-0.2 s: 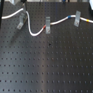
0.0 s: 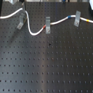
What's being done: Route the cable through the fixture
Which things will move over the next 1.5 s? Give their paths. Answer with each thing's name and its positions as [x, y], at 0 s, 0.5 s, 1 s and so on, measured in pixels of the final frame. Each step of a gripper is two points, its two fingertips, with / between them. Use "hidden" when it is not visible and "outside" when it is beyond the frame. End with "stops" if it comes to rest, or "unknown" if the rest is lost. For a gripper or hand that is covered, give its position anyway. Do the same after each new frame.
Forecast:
white cable with colored bands: [44, 27] [43, 26] [44, 25] [44, 24]
robot gripper: [24, 13]/[24, 11] [20, 11]/[19, 9] [18, 12]/[17, 10] [16, 13]/[16, 11]

